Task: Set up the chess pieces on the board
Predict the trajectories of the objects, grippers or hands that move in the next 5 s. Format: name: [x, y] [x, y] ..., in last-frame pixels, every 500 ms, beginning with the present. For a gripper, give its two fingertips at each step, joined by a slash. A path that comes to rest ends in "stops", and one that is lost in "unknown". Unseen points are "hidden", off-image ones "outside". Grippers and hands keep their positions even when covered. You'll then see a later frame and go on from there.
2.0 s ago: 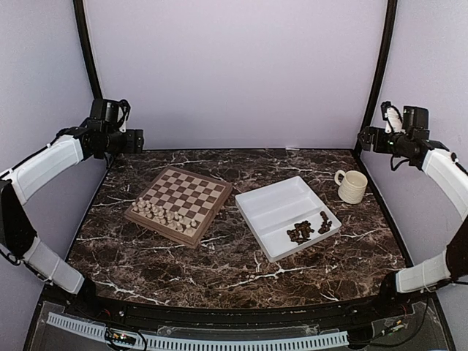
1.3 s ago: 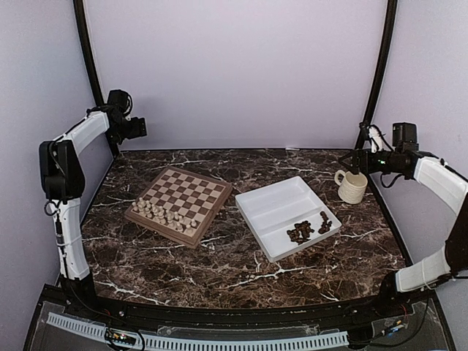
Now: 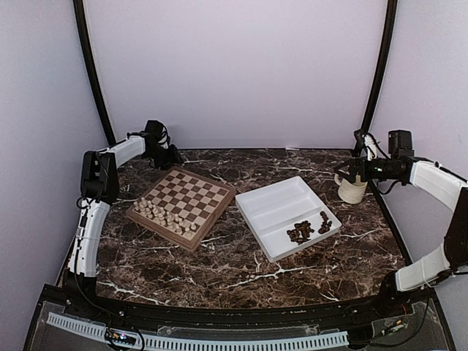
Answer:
wooden chessboard with white pieces: [181, 206] [186, 219] [186, 225] [186, 227] [189, 233] [197, 245] [202, 255] stops
white plastic tray: [287, 217] [296, 223] [298, 224] [299, 224] [304, 224] [306, 225] [306, 225] [306, 225] [305, 226] [302, 229] [298, 232]
dark chess rook: [301, 227] [311, 230] [314, 230] [315, 230] [319, 231] [320, 233] [320, 233] [320, 233] [318, 234] [314, 238] [309, 242]
dark chess pawn: [306, 225] [317, 227] [319, 227] [320, 227] [324, 228] [325, 230] [325, 230] [325, 230] [324, 231] [319, 236] [315, 241]
dark chess pawn: [310, 230] [321, 233] [323, 233] [324, 233] [328, 234] [329, 236] [329, 236] [329, 236] [328, 238] [322, 243] [317, 248]
robot's left gripper: [176, 168]/[184, 163] [187, 176]/[194, 174] [187, 180]/[194, 178] [186, 181]/[193, 179] [192, 185]/[199, 183] [211, 193]/[219, 192] [237, 210]/[245, 209] [233, 175]/[243, 176] [231, 177]/[241, 178] [229, 169]/[239, 170] [228, 172]/[238, 173]
robot's right gripper: [335, 169]/[350, 166] [334, 170]/[348, 167] [308, 193]/[315, 184] [294, 195]/[297, 193] [305, 189]/[308, 188] [305, 191]/[309, 189] [302, 185]/[307, 181] [339, 186]/[344, 183] [361, 206]/[364, 204] [347, 226]/[349, 224] [338, 228]/[342, 223]

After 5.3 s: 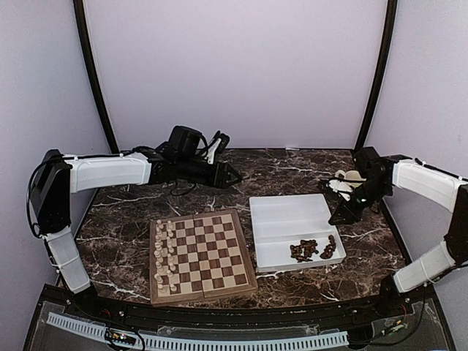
dark chess rook: [306, 244] [306, 245] [306, 245] [307, 247] [303, 239] [295, 222] [293, 222] [292, 223] [291, 224] [290, 223] [292, 228]
dark chess pawn: [313, 243] [313, 244] [312, 245] [311, 248] [307, 240] [300, 223] [298, 221] [297, 222] [297, 224] [294, 226] [294, 231]
robot's left gripper: [231, 178]/[241, 180] [235, 183]/[244, 185] [236, 182]/[245, 184] [236, 183]/[245, 185] [239, 183]/[247, 185] [259, 206]/[267, 211] [279, 219]/[284, 225] [287, 214]/[292, 219] [292, 215]/[294, 218] [291, 217]/[292, 218] [290, 225]/[292, 226]
robot's right gripper: [330, 223]/[333, 215] [320, 236]/[321, 231] [310, 246]/[310, 241] [311, 254]/[310, 247] [308, 248]/[308, 244] [302, 218]/[302, 216] [299, 219]/[299, 218] [298, 221]/[298, 219] [298, 221]/[298, 220] [297, 229]/[298, 218] [287, 227]/[295, 210]

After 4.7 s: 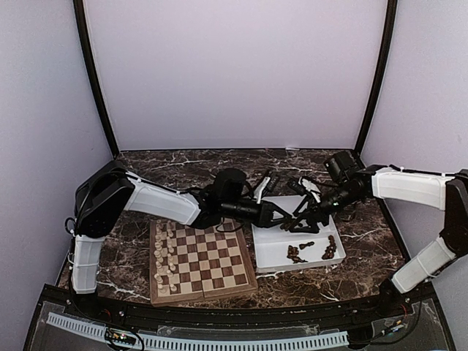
dark chess rook: [289, 223] [294, 232] [296, 234] [296, 232] [295, 229] [295, 228] [294, 233] [294, 234] [273, 211] [238, 208] [224, 213]
dark chess pawn: [292, 227] [296, 235] [295, 241] [293, 241] [293, 239] [302, 239] [303, 244] [302, 241] [300, 234] stops
robot's left gripper: [288, 219]/[290, 219] [295, 232]/[297, 232] [295, 230]/[297, 231] [295, 231]/[297, 232] [292, 223]/[294, 224] [286, 226]/[288, 227] [290, 228]/[292, 229] [289, 232]/[291, 232] [269, 204]/[272, 205] [236, 205]/[239, 207] [225, 211]/[228, 213]
robot's right gripper: [290, 230]/[295, 215] [291, 229]/[298, 210] [296, 250]/[293, 231] [293, 242]/[291, 236] [295, 239]/[294, 232] [302, 243]/[301, 232] [302, 246]/[300, 235] [300, 243]/[300, 240] [302, 239]/[302, 236] stops

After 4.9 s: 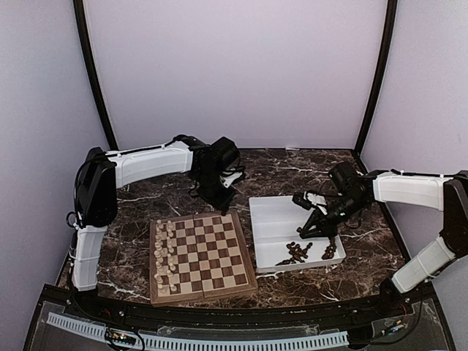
dark chess pawn: [300, 230] [300, 231] [300, 231] [299, 231] [300, 230] [285, 210] [269, 189] [268, 188] [268, 188] [267, 184] [266, 167]
robot's left gripper: [224, 209]/[227, 211] [227, 212]/[229, 214] [227, 213]/[230, 215] [226, 213]/[230, 216] [223, 206]/[235, 213] [248, 172]/[260, 174] [260, 184]/[267, 183] [261, 185]/[266, 184] [260, 187]/[266, 185] [263, 189]/[265, 187] [252, 177]/[254, 175]
robot's right gripper: [302, 235]/[302, 233] [302, 236]/[302, 234] [302, 236]/[302, 234] [302, 236]/[302, 234] [302, 235]/[302, 234] [284, 197]/[285, 195] [268, 194]/[268, 192] [267, 194]/[267, 191] [267, 194]/[267, 192] [267, 196]/[269, 188] [285, 160]/[285, 159]

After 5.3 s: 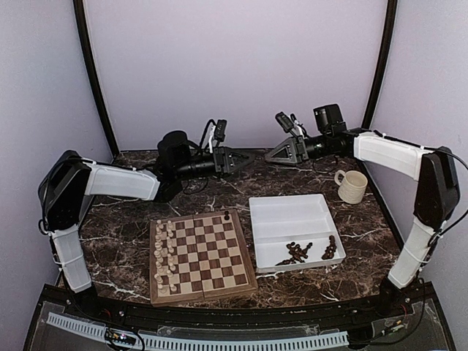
dark chess pawn: [265, 158] [258, 152] [257, 151] [257, 153] [255, 150] [235, 206] [219, 260] [226, 280] [229, 279] stops
robot's left gripper: [252, 159]/[253, 158] [252, 152]/[252, 151] [253, 154]/[253, 152] [253, 155]/[254, 154] [250, 160]/[254, 155] [195, 134]/[207, 129] [159, 148]/[175, 142] [154, 156]/[171, 151] [152, 159]/[168, 154] [151, 163]/[168, 157] [152, 167]/[168, 162]
robot's right gripper: [266, 158]/[266, 161] [261, 151]/[260, 155] [260, 149]/[259, 152] [259, 153]/[259, 155] [259, 151]/[259, 152] [242, 173]/[243, 171] [221, 260]/[220, 257] [227, 278]/[226, 275] [230, 277]/[228, 274] [230, 280]/[228, 276] [233, 284]/[226, 273]

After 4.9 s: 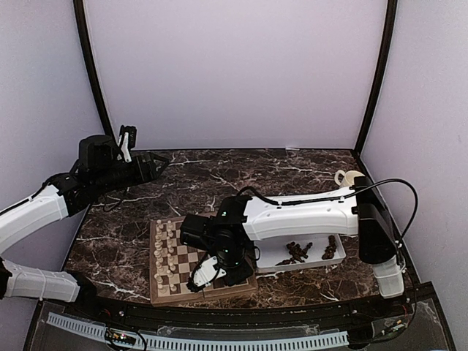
dark chess pawn: [309, 246] [309, 246] [309, 246] [309, 246] [309, 246] [307, 248] [302, 241] [288, 222] [268, 204] [267, 198] [271, 197]
robot's left gripper: [152, 167]/[168, 162] [164, 163]/[178, 159] [205, 157]/[217, 157] [223, 164]/[234, 165] [223, 164]/[234, 164] [223, 164]/[234, 165] [229, 173]/[240, 175] [248, 193]/[257, 196] [259, 201]/[265, 199] [261, 200]/[263, 198] [262, 190]/[264, 189]
robot's right gripper: [233, 283]/[227, 274] [241, 260]/[233, 246] [307, 222]/[308, 215] [311, 237]/[310, 227] [308, 250]/[305, 239] [311, 253]/[307, 244] [310, 251]/[309, 248] [290, 213]/[290, 210] [268, 203]/[268, 199] [265, 203]/[265, 199] [291, 164]/[294, 159]

